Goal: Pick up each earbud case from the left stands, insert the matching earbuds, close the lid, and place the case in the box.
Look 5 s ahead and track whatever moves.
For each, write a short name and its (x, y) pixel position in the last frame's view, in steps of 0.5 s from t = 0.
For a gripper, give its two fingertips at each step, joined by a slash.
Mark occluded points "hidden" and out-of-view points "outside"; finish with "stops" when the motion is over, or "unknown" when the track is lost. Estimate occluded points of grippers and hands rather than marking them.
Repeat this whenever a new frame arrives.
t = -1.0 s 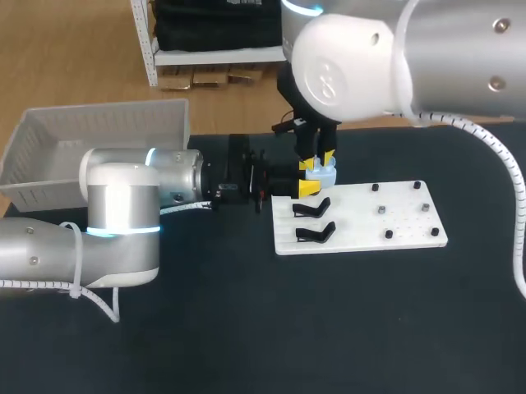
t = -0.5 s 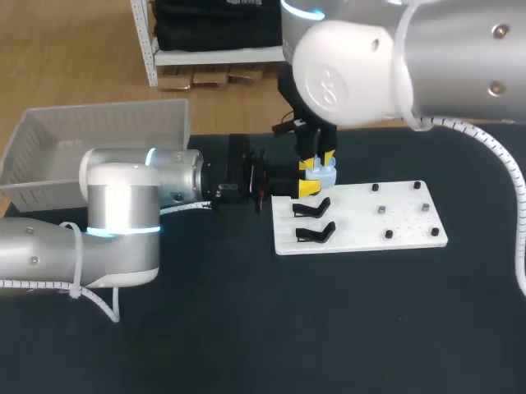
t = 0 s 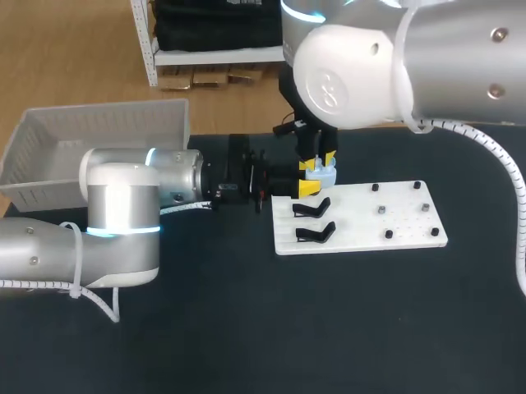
robot's right gripper: (315, 168)/(323, 165) (316, 169)/(324, 166) (315, 168)/(324, 165) (314, 168)/(322, 165) (312, 170)/(321, 167) (312, 172)/(320, 169) (300, 172)/(329, 162) (316, 140)/(356, 135) (326, 152)/(366, 149) (329, 159)/(370, 156) (327, 151)/(371, 149)

